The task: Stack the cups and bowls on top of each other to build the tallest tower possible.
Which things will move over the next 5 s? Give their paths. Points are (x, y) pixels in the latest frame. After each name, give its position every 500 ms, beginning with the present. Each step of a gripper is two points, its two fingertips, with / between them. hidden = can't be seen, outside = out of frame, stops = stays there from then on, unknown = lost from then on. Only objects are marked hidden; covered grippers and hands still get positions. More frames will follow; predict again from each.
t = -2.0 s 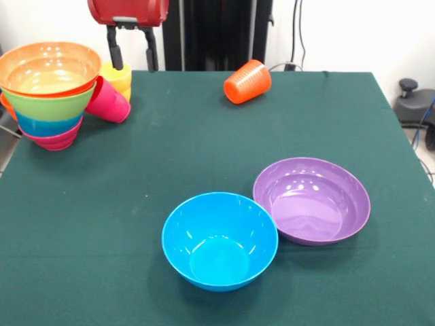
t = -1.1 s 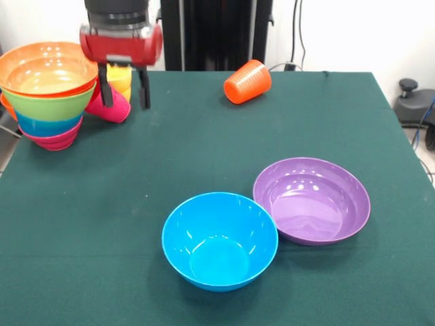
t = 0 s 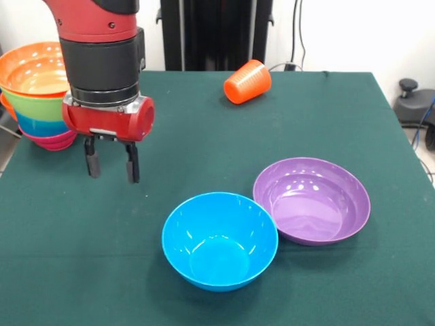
blue plastic bowl: (220, 241) (220, 241) (220, 241) (220, 241) (215, 240) (211, 238) (211, 236) stops
gripper: (131, 183)/(104, 178) (156, 186)/(127, 181) (176, 204)/(145, 198) (174, 215)/(145, 209) (166, 231)/(139, 224) (162, 237)/(136, 230) (164, 240)/(137, 233) (165, 241)/(138, 233) (165, 239)/(137, 231) (166, 241)/(137, 233) (171, 244)/(142, 236)

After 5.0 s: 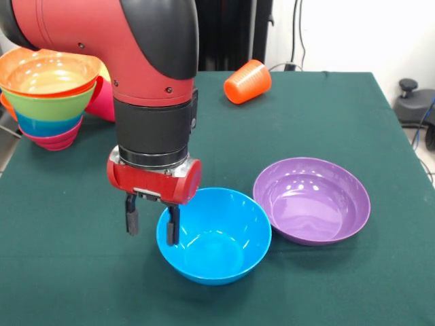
gripper: (169, 244)/(140, 236) (186, 248)/(157, 241) (208, 247)/(179, 241) (212, 252)/(184, 246) (216, 262)/(188, 257) (205, 252)/(177, 246) (190, 230)/(160, 223) (166, 215)/(135, 208) (157, 212)/(126, 204) (148, 212)/(119, 204) (150, 219)/(121, 212)

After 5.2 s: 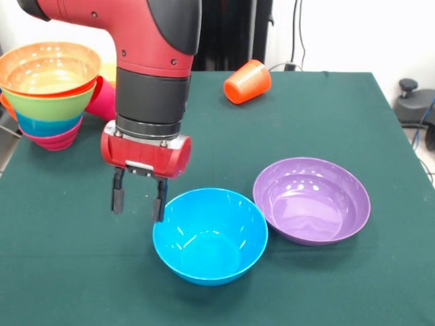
blue plastic bowl: (210, 236) (210, 236) (210, 236) (206, 243) (206, 250) (205, 242) (193, 182) (189, 119) (205, 34) (210, 3) (195, 0)
gripper: (155, 221)/(126, 214) (164, 224)/(135, 218) (175, 235)/(147, 228) (187, 249)/(162, 244) (172, 253)/(168, 252) (168, 241)/(168, 241) (145, 182)/(145, 182) (144, 122)/(144, 122) (163, 32)/(163, 32) outside outside

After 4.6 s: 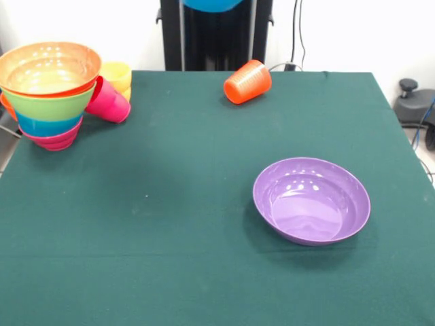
blue plastic bowl: (211, 0) (191, 0) (167, 0) (133, 0) (106, 0) (83, 1) (66, 6) (60, 25) (60, 57) (59, 64) (58, 64)
gripper: outside outside outside (95, 6)/(95, 6) (68, 12)/(68, 12) (46, 14)/(46, 14) (29, 19)/(29, 19) (25, 39)/(25, 39) (24, 50)/(24, 50) (34, 46)/(9, 55) (31, 46)/(6, 56)

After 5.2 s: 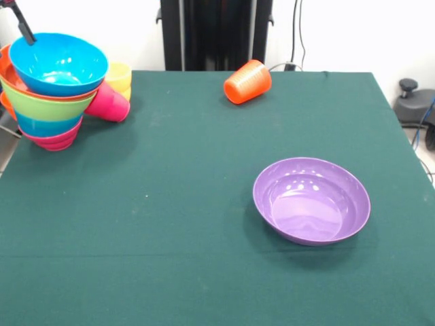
gripper: (31, 45)/(6, 55) (30, 26)/(4, 37) (52, 21)/(24, 33) (102, 46)/(75, 58) (147, 84)/(119, 94) (192, 112)/(161, 119) (221, 145)/(189, 150) (227, 182)/(193, 186) (235, 212)/(201, 214) (280, 216)/(245, 218) (311, 214)/(276, 215)

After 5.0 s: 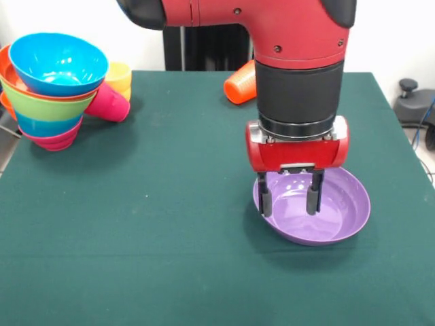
shallow purple bowl: (311, 201) (311, 201) (311, 201) (313, 200) (313, 200) (313, 200) (311, 199) (310, 198) (309, 198) (311, 198) (322, 200)
gripper: (311, 214)/(276, 215) (290, 220)/(258, 220) (275, 223)/(246, 223) (271, 227)/(243, 226) (270, 226)/(242, 226) (272, 226)/(244, 226) (277, 226)/(248, 225) (280, 226)/(251, 226) (282, 227)/(254, 226) (286, 229)/(261, 229) (289, 229)/(278, 229)

